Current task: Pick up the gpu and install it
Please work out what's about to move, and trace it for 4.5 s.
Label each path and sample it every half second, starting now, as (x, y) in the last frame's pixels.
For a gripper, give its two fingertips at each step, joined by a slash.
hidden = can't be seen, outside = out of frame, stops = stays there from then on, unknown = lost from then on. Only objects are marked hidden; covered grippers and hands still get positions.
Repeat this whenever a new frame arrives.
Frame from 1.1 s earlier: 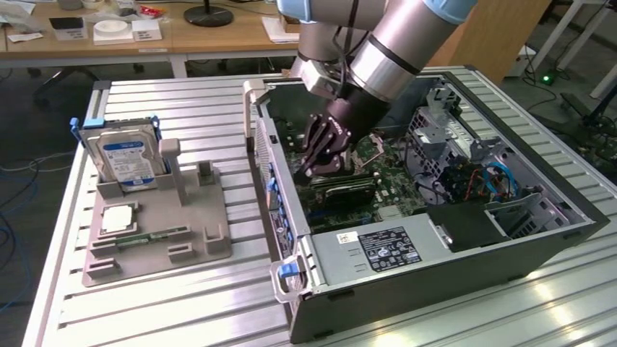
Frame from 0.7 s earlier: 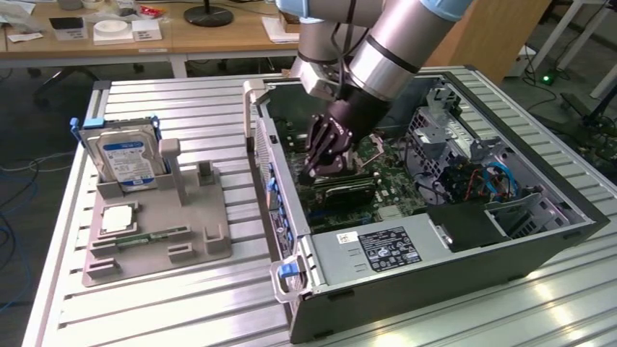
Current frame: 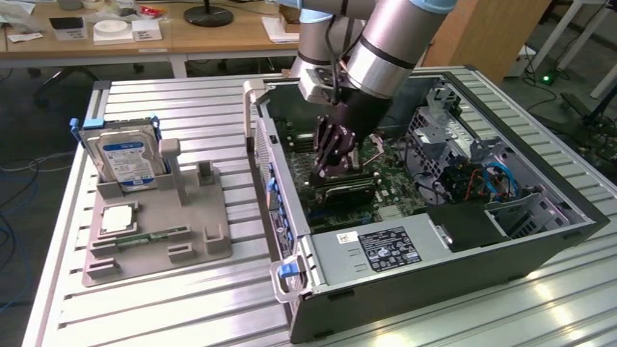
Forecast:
gripper: (315, 183)/(315, 183) (324, 182)/(324, 183) (332, 182)/(332, 182) (337, 182)/(337, 182) (332, 183)/(332, 183) (328, 184)/(328, 184) (327, 185)/(327, 186) (327, 188)/(327, 188) (327, 186)/(327, 186) (328, 181)/(328, 181)

